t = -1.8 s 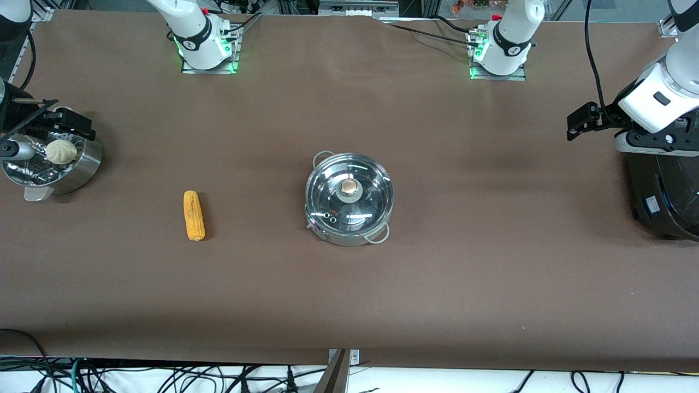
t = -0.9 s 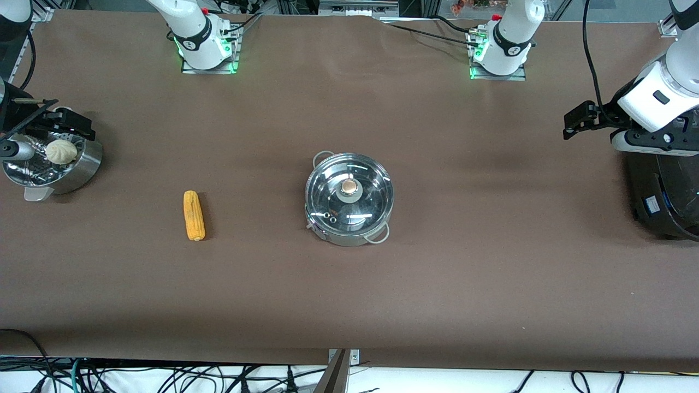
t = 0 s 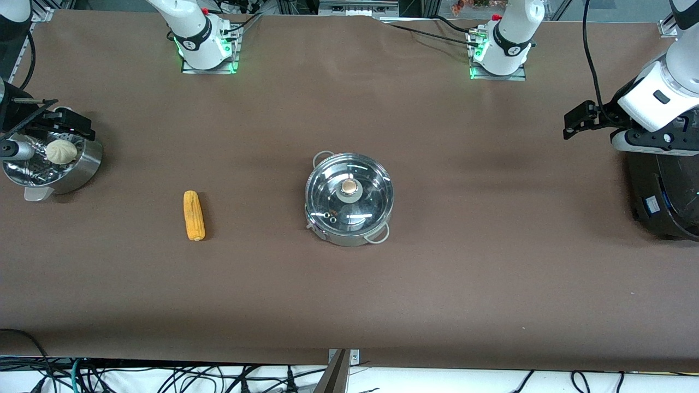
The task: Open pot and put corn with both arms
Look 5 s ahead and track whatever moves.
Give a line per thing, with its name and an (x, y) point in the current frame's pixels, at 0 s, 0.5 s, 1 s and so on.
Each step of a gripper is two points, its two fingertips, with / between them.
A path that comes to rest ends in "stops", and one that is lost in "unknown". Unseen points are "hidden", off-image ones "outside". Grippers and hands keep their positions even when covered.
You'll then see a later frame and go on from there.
robot's left gripper: (566, 134)/(610, 138) (566, 134)/(610, 138) (566, 134)/(610, 138) (560, 131)/(604, 135) (501, 122)/(541, 134) (424, 147)/(462, 159) (365, 177)/(398, 189) (351, 177)/(383, 189) (342, 176)/(372, 189) (336, 178)/(366, 191) (339, 182)/(366, 193)
robot's right gripper: (48, 136)/(91, 137) (45, 136)/(89, 137) (47, 138)/(91, 139) (57, 148)/(99, 148) (75, 163)/(115, 162) (93, 188)/(131, 187) (130, 215)/(164, 212) (161, 227)/(193, 223) (175, 231)/(205, 225) stops

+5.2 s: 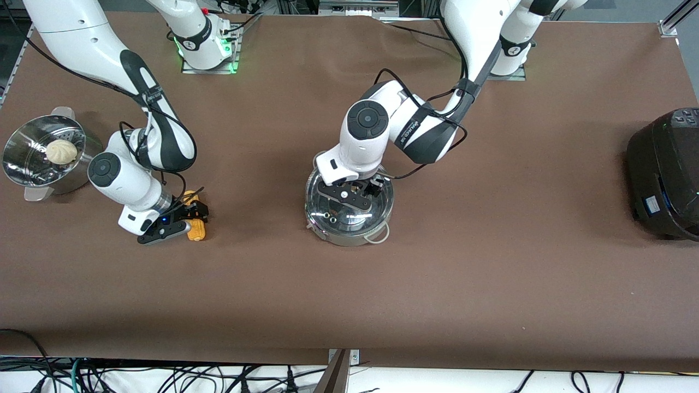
yellow corn cob: (193, 215) (193, 215) (193, 215) (192, 216) (192, 217) (180, 207) (164, 188) (200, 176) (252, 162) (299, 159) (324, 168)
glass pot lid with knob: (348, 193) (348, 193) (348, 193) (349, 191) (350, 181) (412, 189) (478, 196) (503, 211) (509, 220) stops
robot's left gripper: (340, 183)/(364, 193) (341, 184)/(361, 193) (341, 186)/(357, 193) (341, 186)/(357, 192) (340, 170)/(358, 176) (400, 176)/(420, 180) (470, 194)/(489, 195) (499, 209)/(517, 212) (502, 214)/(518, 218) (505, 214)/(528, 219) (512, 212)/(544, 219)
robot's right gripper: (175, 230)/(204, 220) (177, 229)/(205, 219) (179, 229)/(205, 220) (188, 228)/(200, 224) (189, 228)/(199, 224) (177, 219)/(187, 215) (160, 200)/(171, 197) (198, 189)/(210, 187) (245, 175)/(257, 174) (290, 172)/(302, 173) (319, 174)/(330, 176)

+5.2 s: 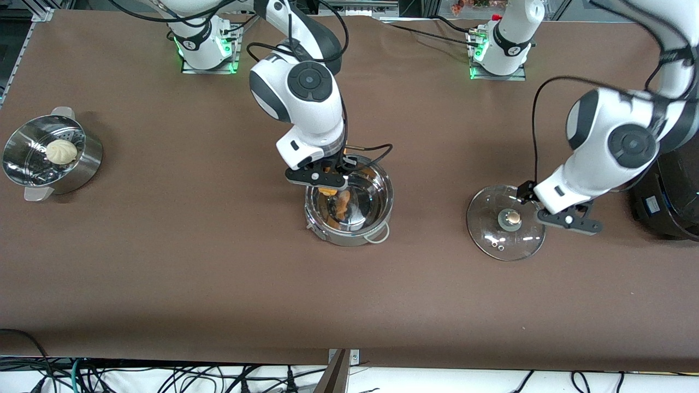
yellow corn cob: (333, 171) (338, 180) (342, 189) (346, 196) (347, 199) (347, 202) (347, 207) (353, 207) (361, 206) stops
robot's left gripper: (524, 201)/(560, 209) (571, 165)/(621, 173) (574, 159)/(621, 165) (599, 148)/(646, 148) (602, 143)/(649, 143) (595, 143)/(642, 144) stops
robot's right gripper: (325, 176)/(336, 178) (334, 189)/(345, 191) (338, 194)/(349, 195) (341, 201)/(352, 202) (340, 201)/(353, 203) (337, 202)/(355, 204) (336, 202)/(357, 204) (329, 202)/(357, 206) (287, 209)/(322, 211) (218, 218)/(257, 221) (148, 220)/(190, 225)

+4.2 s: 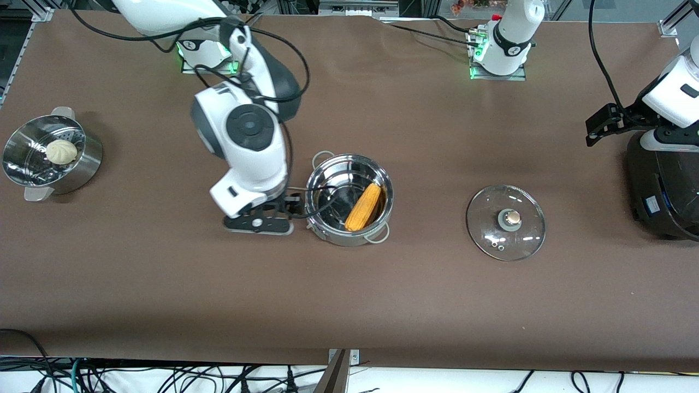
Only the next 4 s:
robot's right gripper: (250, 213)/(287, 216) (184, 221)/(224, 226) (118, 220)/(160, 223) (71, 210)/(112, 212) (61, 179)/(103, 183) (51, 167)/(95, 166) (37, 160)/(78, 157) (41, 158)/(82, 159) (53, 149)/(94, 151)

